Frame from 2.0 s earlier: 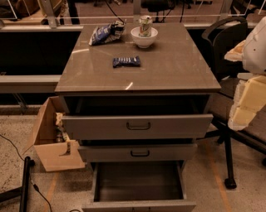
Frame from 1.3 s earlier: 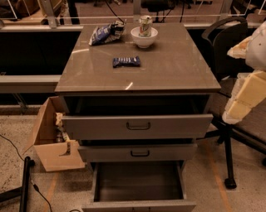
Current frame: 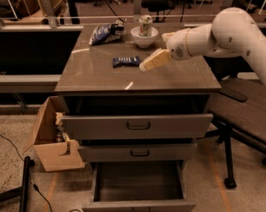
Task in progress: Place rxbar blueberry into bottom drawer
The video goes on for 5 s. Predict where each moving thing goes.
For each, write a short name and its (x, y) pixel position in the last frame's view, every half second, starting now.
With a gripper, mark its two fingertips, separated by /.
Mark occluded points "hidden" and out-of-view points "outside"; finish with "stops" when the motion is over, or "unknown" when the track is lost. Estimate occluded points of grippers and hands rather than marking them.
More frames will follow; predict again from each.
blue rxbar blueberry snack bar: (126, 62) (126, 62) (126, 62) (126, 62) (126, 62) (126, 62) (126, 62) (123, 63) (122, 62) (126, 64) (139, 71)
white robot gripper with yellow fingers: (142, 68)/(163, 36) (136, 64)/(161, 35) (129, 67)/(155, 39) (130, 70)/(154, 44) (127, 72)/(153, 46) (125, 72)/(147, 50) (124, 69)/(138, 55) (125, 67)/(134, 57) (127, 65)/(131, 60) (133, 65)/(134, 62) (147, 69)/(147, 66)

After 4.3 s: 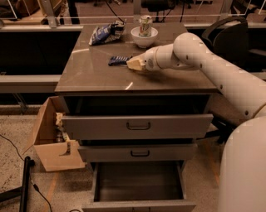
blue rxbar blueberry snack bar: (122, 61) (135, 68) (148, 76) (161, 87) (185, 104) (185, 112) (180, 124) (159, 160) (151, 178) (153, 176) (163, 162)
white robot gripper with yellow fingers: (128, 64)/(130, 61) (142, 68)/(143, 65) (156, 72)/(156, 69) (170, 81)/(169, 78) (195, 97)/(194, 92) (195, 104)/(194, 99) (191, 116)/(190, 112) (168, 155)/(167, 151) (159, 175)/(158, 171) (161, 173)/(160, 169) (169, 161)/(168, 158)

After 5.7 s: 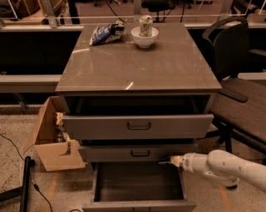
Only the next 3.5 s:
blue rxbar blueberry snack bar: (166, 161) (162, 166) (158, 164) (154, 173) (150, 182) (147, 187) (146, 187) (150, 186)
white robot gripper with yellow fingers: (171, 161)/(171, 158) (166, 165)/(166, 162) (162, 163)/(162, 160) (159, 171)/(159, 168) (155, 180)/(155, 177) (152, 185)/(153, 182) (152, 185)/(153, 182) (152, 182)/(156, 179)

